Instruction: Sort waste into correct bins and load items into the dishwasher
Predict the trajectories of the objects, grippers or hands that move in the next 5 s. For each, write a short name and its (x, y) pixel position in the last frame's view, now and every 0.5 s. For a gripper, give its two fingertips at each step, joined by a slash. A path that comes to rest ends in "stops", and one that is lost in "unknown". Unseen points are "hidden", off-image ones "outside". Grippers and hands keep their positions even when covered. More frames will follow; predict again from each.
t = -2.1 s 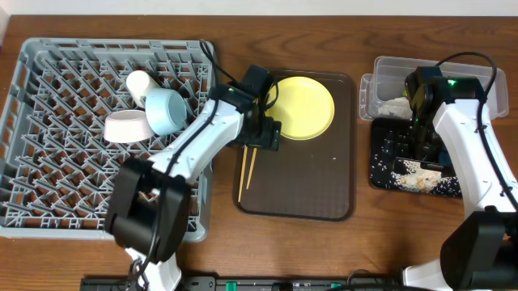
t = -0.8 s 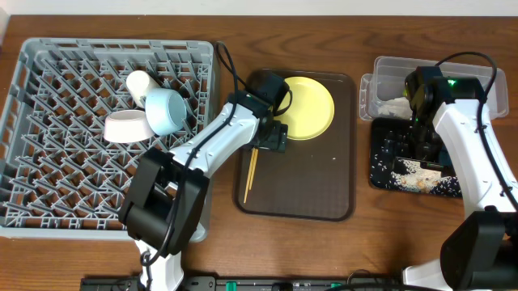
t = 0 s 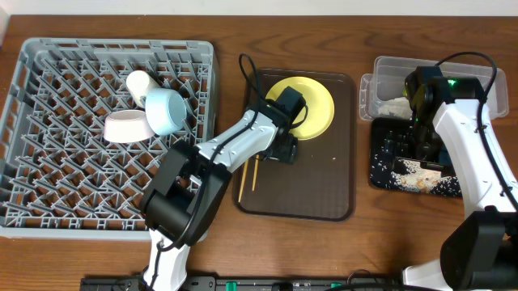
wooden chopstick: (259, 147) (266, 148) (261, 149) (229, 129) (197, 125) (191, 139) (191, 151) stops
yellow plate: (299, 108) (305, 108) (313, 108) (317, 108) stops
robot's left gripper: (260, 149)/(288, 156) (269, 153)/(277, 155) (267, 159)/(268, 159) (236, 128)/(238, 128) (186, 128)/(188, 128) (193, 144)/(194, 144) (184, 144)/(203, 144) (215, 137)/(233, 139) (250, 140)/(268, 144) (243, 151)/(260, 154) (240, 153)/(257, 156)

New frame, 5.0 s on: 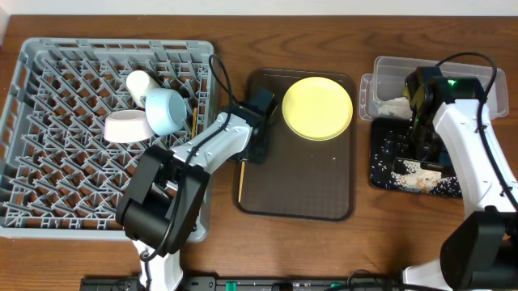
wooden chopstick: (244, 158) (244, 158) (244, 158) (244, 158) (244, 158) (244, 158) (251, 158) (249, 157) (230, 149) (191, 142) (192, 150)
robot's left gripper: (240, 153)/(257, 156) (242, 141)/(260, 144) (243, 151)/(260, 153) (246, 153)/(263, 156) (247, 154)/(265, 156) (246, 154)/(263, 156) (251, 159)/(255, 160) (251, 161)/(253, 161) (235, 141)/(236, 141) (187, 134)/(188, 134) (183, 138)/(200, 139)

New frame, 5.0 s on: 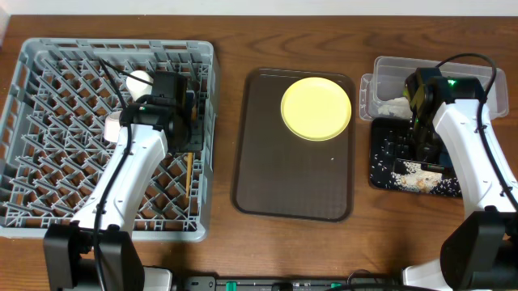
yellow plate: (316, 109) (316, 109) (316, 109) (314, 112) (308, 116) (289, 124) (275, 133) (260, 92) (227, 101) (195, 109) (197, 111)
robot's left gripper: (184, 138)/(199, 139) (208, 118)/(231, 122) (286, 101)/(309, 115) (316, 122)/(333, 140) (310, 141)/(321, 152) (303, 156)/(306, 159) (306, 149)/(307, 149) (276, 113)/(277, 113) (215, 91)/(216, 91) (194, 94)/(196, 92) (181, 97)/(192, 91)

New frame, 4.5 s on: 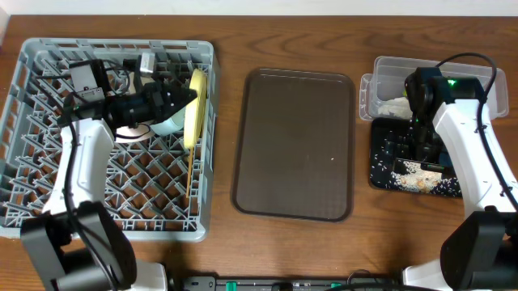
robot's left gripper: (194, 94)/(196, 92) (181, 97)/(192, 91) (156, 126)/(182, 117) (128, 174)/(161, 161) (144, 169)/(183, 168) (154, 176)/(191, 176) stops
robot's right gripper: (395, 169)/(441, 177) (395, 168)/(441, 176) (361, 118)/(401, 125) (364, 129)/(404, 137) (389, 157)/(434, 167) (394, 178)/(440, 189) (394, 180)/(440, 191) (408, 166)/(457, 174) (401, 158)/(448, 162) (383, 164)/(428, 165) (382, 165)/(427, 165)

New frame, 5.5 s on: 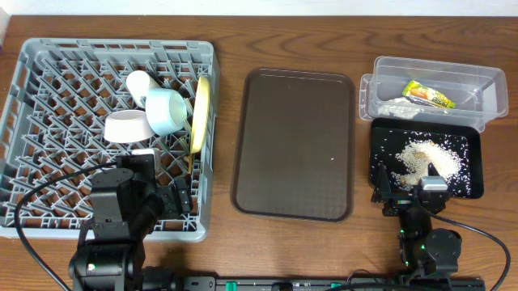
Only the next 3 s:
robot's left gripper: (154, 177)/(192, 176) (154, 181)/(193, 183) (159, 165)/(197, 170) (153, 164)/(191, 166) stops

